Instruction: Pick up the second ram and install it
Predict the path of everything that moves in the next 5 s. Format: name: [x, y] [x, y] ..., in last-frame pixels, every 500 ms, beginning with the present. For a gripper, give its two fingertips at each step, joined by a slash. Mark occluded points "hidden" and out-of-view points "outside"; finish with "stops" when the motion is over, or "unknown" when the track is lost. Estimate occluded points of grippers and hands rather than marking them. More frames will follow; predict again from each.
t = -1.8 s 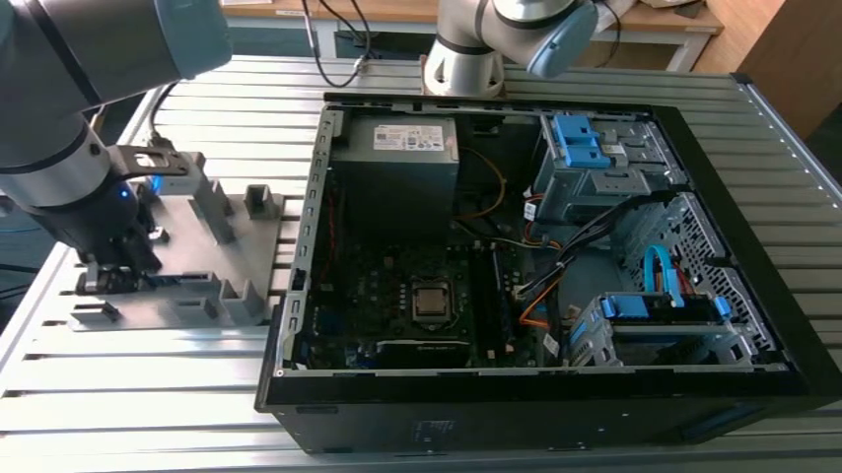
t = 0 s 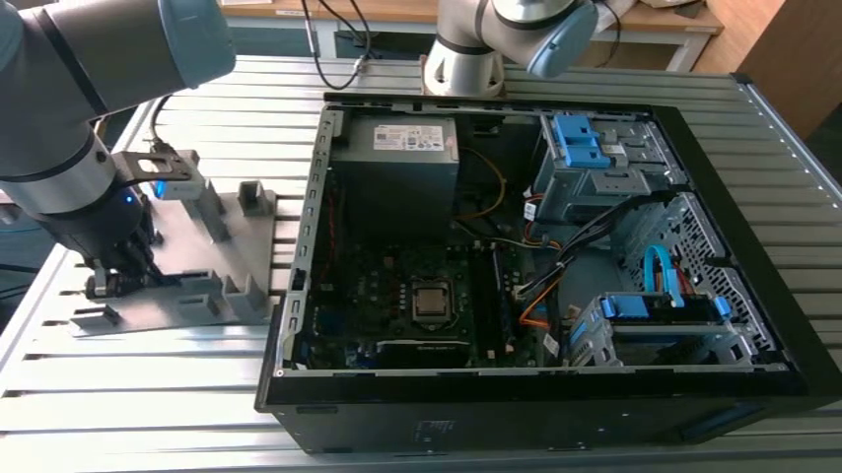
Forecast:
RAM stick: [150, 282] [150, 282] [150, 282] [149, 282] [146, 279] [142, 275] [138, 272] [135, 268] [132, 265] [129, 261] [126, 257]
gripper: [150, 279]/[149, 282] [150, 279]/[149, 282] [150, 280]/[149, 282] [150, 279]/[149, 282] [148, 276]/[147, 279] [144, 273]/[144, 275] [141, 269]/[140, 272] [138, 265]/[138, 268] [136, 262]/[135, 265] [133, 258]/[132, 261] [129, 254]/[128, 257]

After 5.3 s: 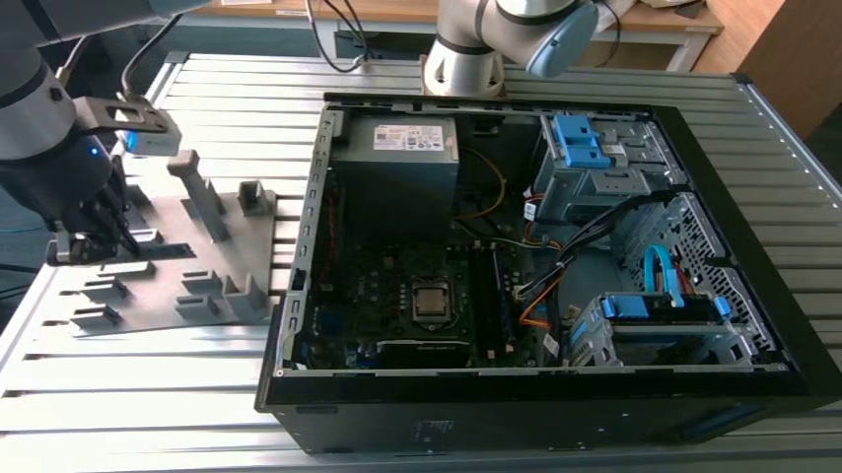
RAM stick: [124, 255] [120, 251] [116, 247] [113, 244] [109, 240] [107, 236] [104, 231] [101, 227] [98, 223] [94, 218] [90, 214]
gripper: [127, 251]/[126, 254] [123, 247]/[123, 250] [121, 244]/[120, 247] [117, 240]/[117, 243] [114, 236]/[113, 239] [110, 232]/[109, 235] [107, 228]/[106, 231] [103, 223]/[102, 226] [100, 219]/[98, 222] [96, 215]/[95, 218] [92, 210]/[91, 213]

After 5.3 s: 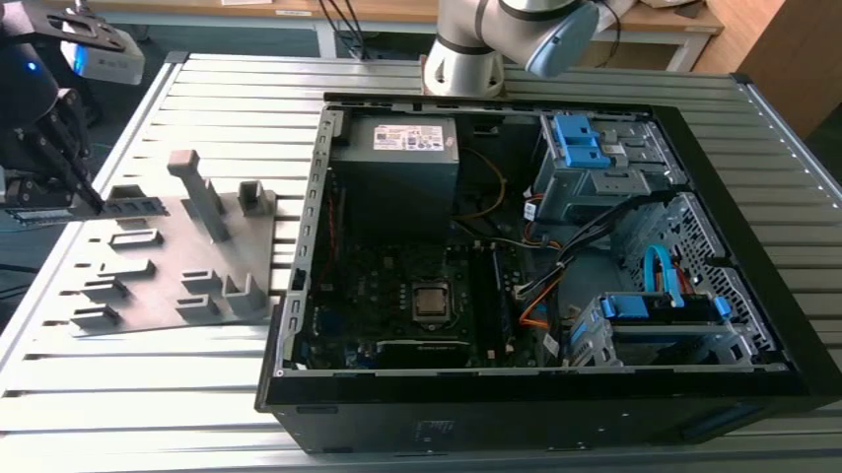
RAM stick: [88, 212] [84, 207] [79, 202] [75, 197] [71, 192] [63, 184] [56, 176] [49, 167] [42, 159] [36, 150] [30, 141]
gripper: [89, 206]/[88, 210] [84, 200]/[83, 203] [80, 195]/[79, 199] [77, 191]/[76, 195] [73, 186]/[71, 190] [67, 179]/[65, 183] [60, 171]/[58, 174] [53, 163]/[52, 167] [48, 156]/[46, 160] [42, 149]/[40, 152] [34, 139]/[32, 143]

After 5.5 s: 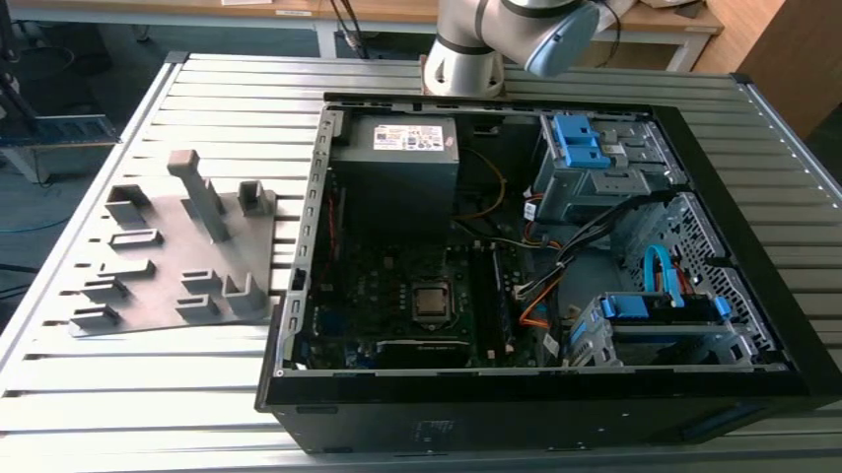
RAM stick: [24, 133] [18, 123] [13, 113] [7, 104] [2, 94] [1, 84] [1, 74] [0, 63] [0, 53] [0, 39] [0, 28]
gripper: [25, 130]/[23, 133] [17, 119]/[15, 123] [8, 108]/[6, 112] outside outside outside outside outside outside outside outside

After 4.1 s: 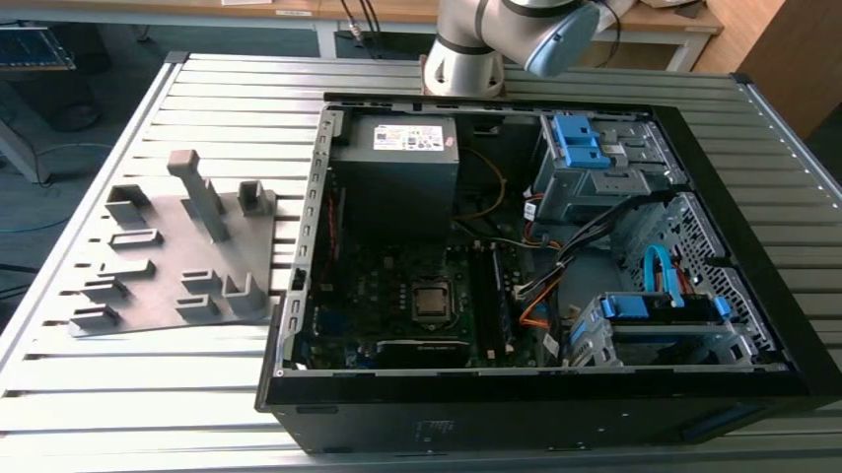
RAM stick: [0, 51] [0, 36] [0, 28] [0, 28] [1, 39] [24, 46] [59, 54] [103, 63] [130, 68] [162, 72] [199, 75]
gripper: outside outside outside outside outside [28, 43]/[25, 46] [68, 51]/[66, 54] [108, 59]/[106, 62] [144, 65]/[143, 68] [180, 69]/[179, 72] [214, 73]/[213, 76]

